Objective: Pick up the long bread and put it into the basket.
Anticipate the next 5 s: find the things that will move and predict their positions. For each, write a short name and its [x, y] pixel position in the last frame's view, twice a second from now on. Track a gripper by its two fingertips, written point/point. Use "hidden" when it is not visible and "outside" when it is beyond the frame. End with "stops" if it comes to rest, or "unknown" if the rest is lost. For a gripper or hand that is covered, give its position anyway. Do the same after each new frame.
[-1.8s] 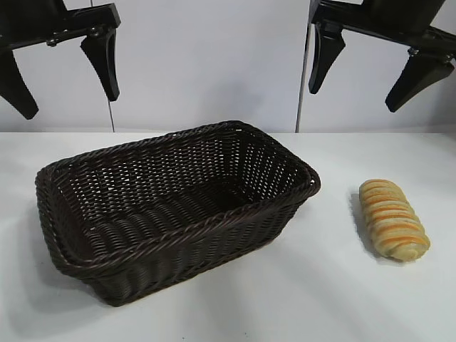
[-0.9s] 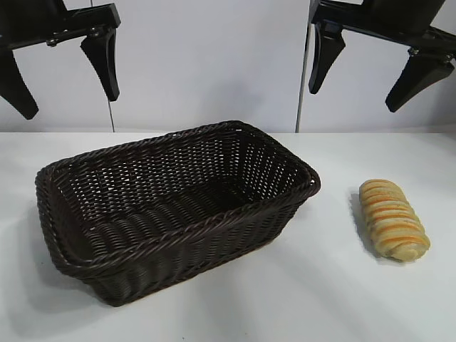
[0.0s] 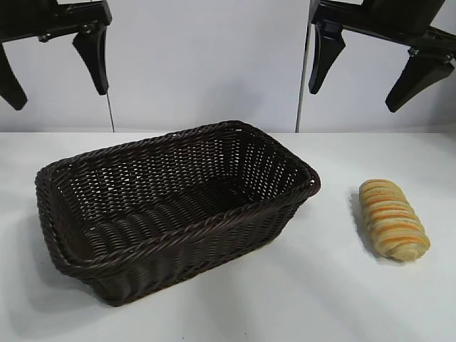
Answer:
dark wicker basket: [176, 211] [176, 211] [176, 211] [175, 211] [171, 214] [181, 200] [193, 189] [200, 186] stops
left gripper: [20, 109]/[103, 94] [1, 175]/[75, 158] [4, 244]/[93, 204] [30, 254]/[83, 230] [42, 252]/[76, 240] [54, 222]/[83, 217] [72, 198]/[98, 195] [90, 183]/[114, 182] [84, 176]/[140, 169] [57, 135]/[132, 117] [13, 97]/[100, 72]

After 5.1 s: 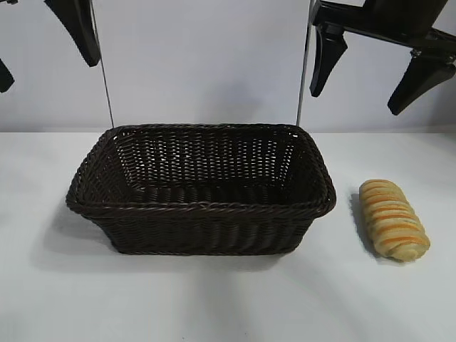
long striped bread: [393, 220] [393, 220] [393, 220] [393, 220] [393, 220] [393, 220] [393, 220] [393, 220] [395, 220] [398, 206] [395, 159]
left gripper: [6, 91]/[94, 66] [6, 92]/[95, 66] [21, 101]/[108, 68] [36, 110]/[121, 71] [47, 118]/[130, 74] stops
right gripper: [314, 96]/[393, 114] [316, 98]/[395, 115] [316, 99]/[395, 116] [316, 99]/[395, 116] [316, 99]/[395, 117] [341, 104]/[421, 112] [386, 134]/[451, 142] [383, 173]/[450, 185] [378, 207]/[438, 218] [393, 207]/[415, 205] [389, 158]/[410, 156]

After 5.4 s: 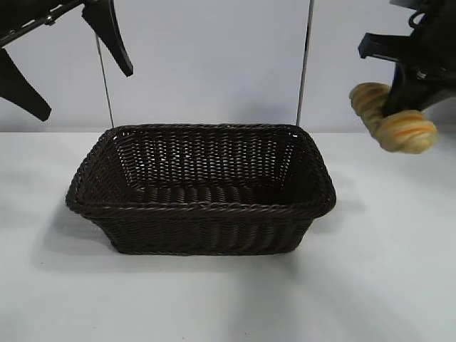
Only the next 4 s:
long striped bread: [392, 118] [285, 102] [245, 138] [217, 170] [230, 183] stops
right gripper: [385, 115]/[406, 113] [287, 106]/[300, 96] [249, 142]/[261, 131] [216, 172]/[233, 157] [212, 158]/[255, 137] [259, 102]/[330, 101] [281, 98]/[359, 105] [291, 98]/[374, 108] [293, 99]/[376, 110]

